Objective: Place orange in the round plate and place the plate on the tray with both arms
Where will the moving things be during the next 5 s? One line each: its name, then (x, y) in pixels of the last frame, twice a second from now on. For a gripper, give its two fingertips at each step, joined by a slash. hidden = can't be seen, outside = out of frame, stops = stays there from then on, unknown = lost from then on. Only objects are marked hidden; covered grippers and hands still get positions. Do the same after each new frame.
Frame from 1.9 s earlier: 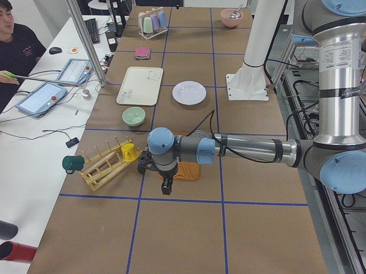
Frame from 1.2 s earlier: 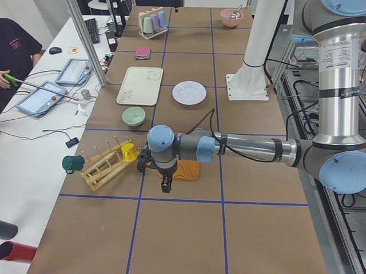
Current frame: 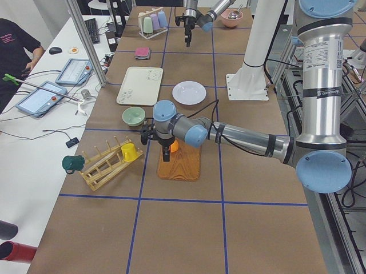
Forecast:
orange fruit: (173, 146) (173, 146) (173, 146) (172, 141) (170, 127) (168, 112) (172, 103) (179, 95) (183, 93) (185, 95) (186, 96)
left gripper: (166, 162)/(167, 156) (167, 158)/(168, 152) (168, 155)/(169, 148) (169, 148)/(170, 141) (170, 133)/(169, 126) (170, 118)/(169, 112) (175, 108)/(173, 102) (182, 101)/(180, 94) (184, 98)/(182, 91) (182, 98)/(180, 92) (179, 99)/(178, 93)
right gripper: (188, 47)/(188, 44) (191, 51)/(191, 48) (194, 55)/(194, 52) (196, 59)/(196, 56) (198, 64)/(196, 60) (199, 68)/(197, 65) (197, 70)/(195, 68) (194, 71)/(192, 69) (192, 75)/(190, 72) (191, 79)/(189, 77) (190, 82)/(189, 80)

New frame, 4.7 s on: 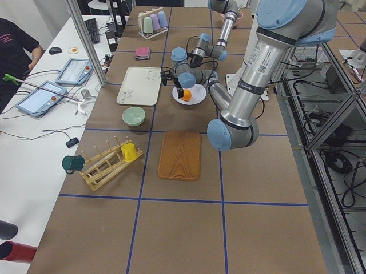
orange fruit: (186, 95) (186, 97) (186, 99) (172, 90) (158, 81) (146, 76) (141, 80) (138, 83) stops
white round plate: (189, 92) (188, 95) (187, 97) (175, 88) (163, 79) (152, 73) (147, 78) (143, 82) stops
left gripper: (181, 98)/(180, 92) (177, 101)/(176, 95) (172, 104)/(172, 98) (166, 113)/(166, 108) (159, 124)/(160, 118) (154, 132)/(156, 127) (153, 136)/(155, 131) (152, 140)/(154, 134) (153, 141)/(154, 135) (153, 152)/(155, 147) (154, 169)/(157, 163)
right gripper: (190, 81)/(189, 79) (190, 83)/(188, 81) (189, 85)/(188, 83) (180, 77)/(178, 75) (169, 69)/(168, 66) (160, 63)/(159, 61) (156, 68)/(155, 66) (154, 71)/(152, 69) (161, 69)/(158, 66) (164, 55)/(161, 52) (164, 37)/(162, 34)

